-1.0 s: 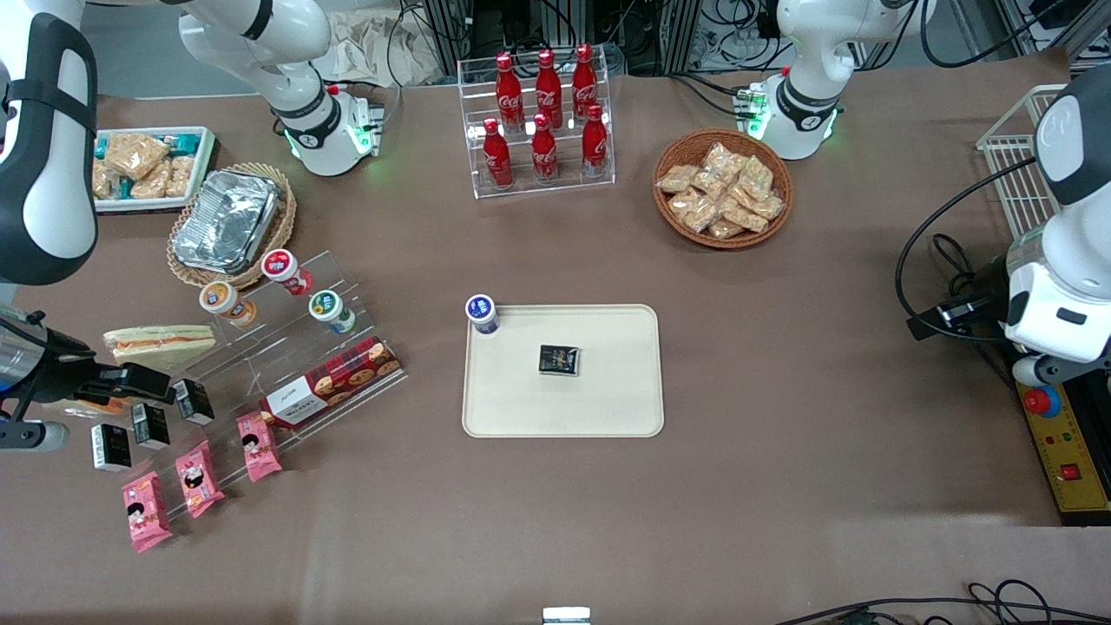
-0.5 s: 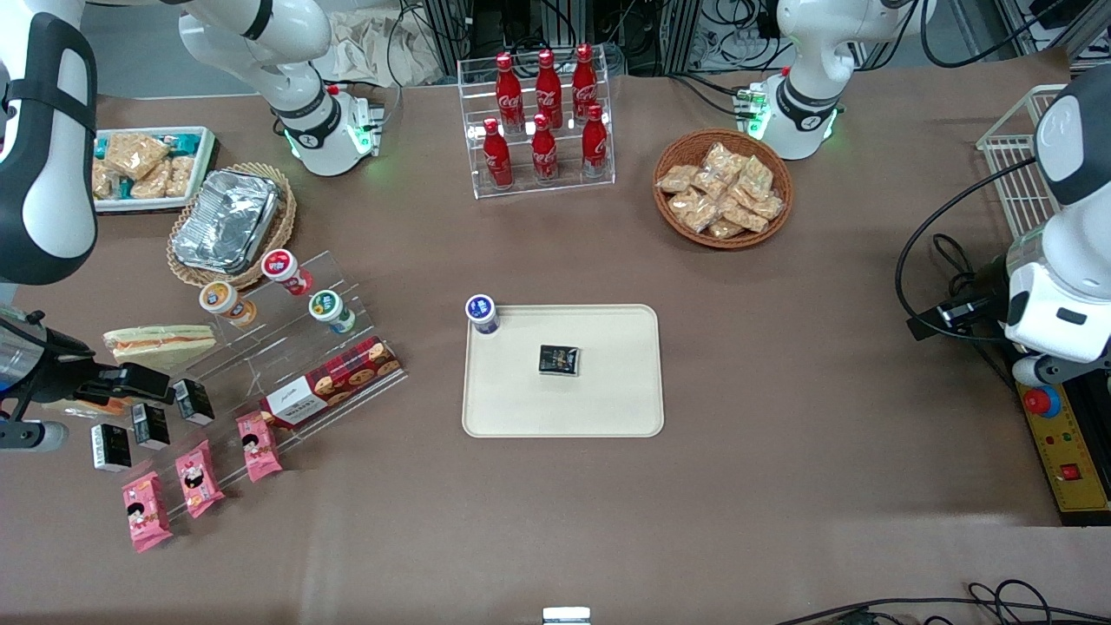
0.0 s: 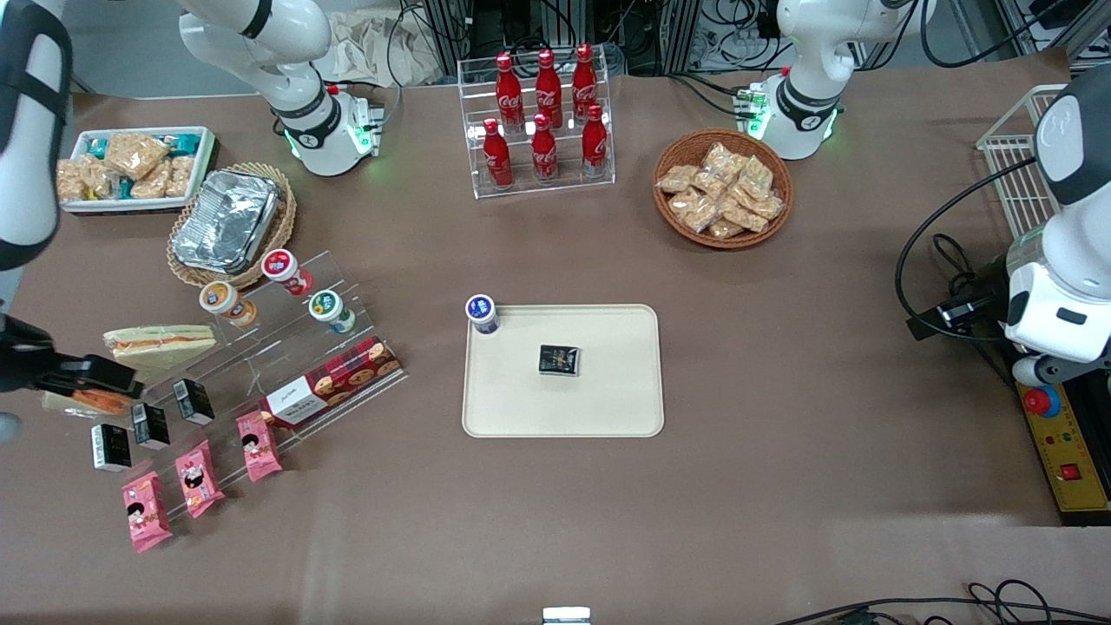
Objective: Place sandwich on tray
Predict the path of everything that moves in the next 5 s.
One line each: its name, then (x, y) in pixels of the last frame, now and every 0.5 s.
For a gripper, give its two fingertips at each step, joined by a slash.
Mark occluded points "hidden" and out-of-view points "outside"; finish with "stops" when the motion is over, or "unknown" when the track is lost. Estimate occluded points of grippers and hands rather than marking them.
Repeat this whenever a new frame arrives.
wrapped triangular sandwich: (90, 394) (90, 394) (90, 394) (90, 394) (90, 394) (90, 394) (90, 395) (82, 399) (59, 396) (55, 388) (98, 386)
left gripper: (137, 373)/(142, 391) (63, 372)/(63, 385) (35, 360)/(30, 391) (34, 341)/(30, 400) (59, 346)/(45, 405) (76, 354)/(62, 410) (86, 369)/(71, 418) (72, 383)/(65, 413) (45, 377)/(38, 407) (43, 373)/(37, 394) (106, 376)/(96, 384)

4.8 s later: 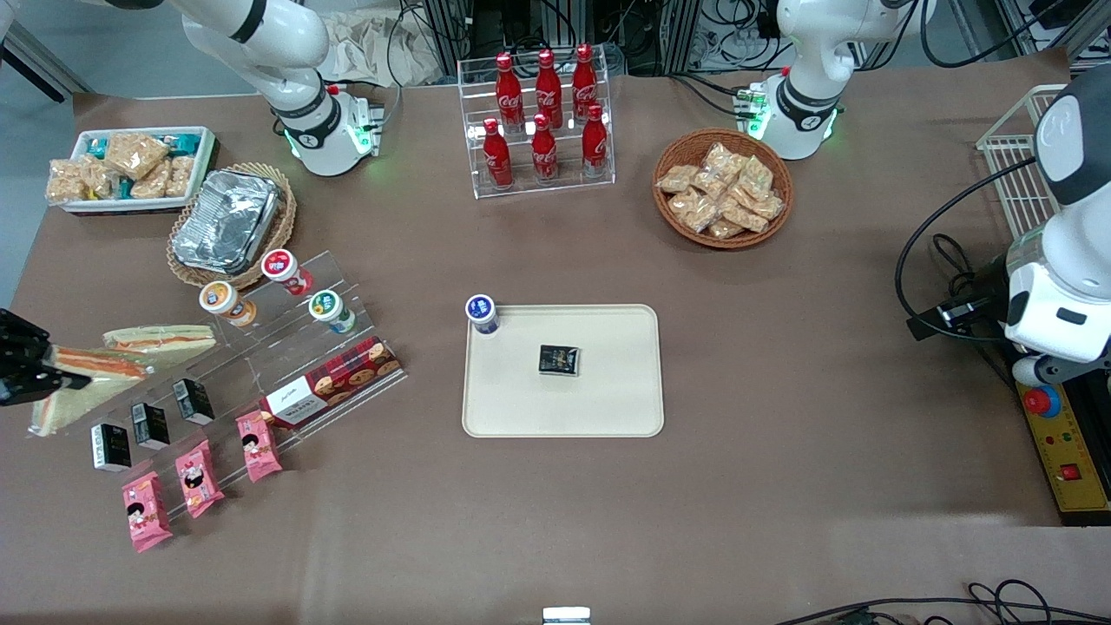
wrapped triangular sandwich: (83, 384) (133, 392) (195, 399) (295, 416) (399, 433) (494, 426) (536, 417) (554, 409) stops
left gripper: (89, 379)/(80, 385) (145, 372)/(135, 382) (205, 375)/(193, 382) (303, 391)/(287, 401) (403, 407)/(384, 420) (501, 410)/(478, 425) (543, 405)/(524, 420) (560, 400)/(544, 415) (560, 394)/(544, 417) (550, 392)/(531, 425) (468, 393)/(453, 423)

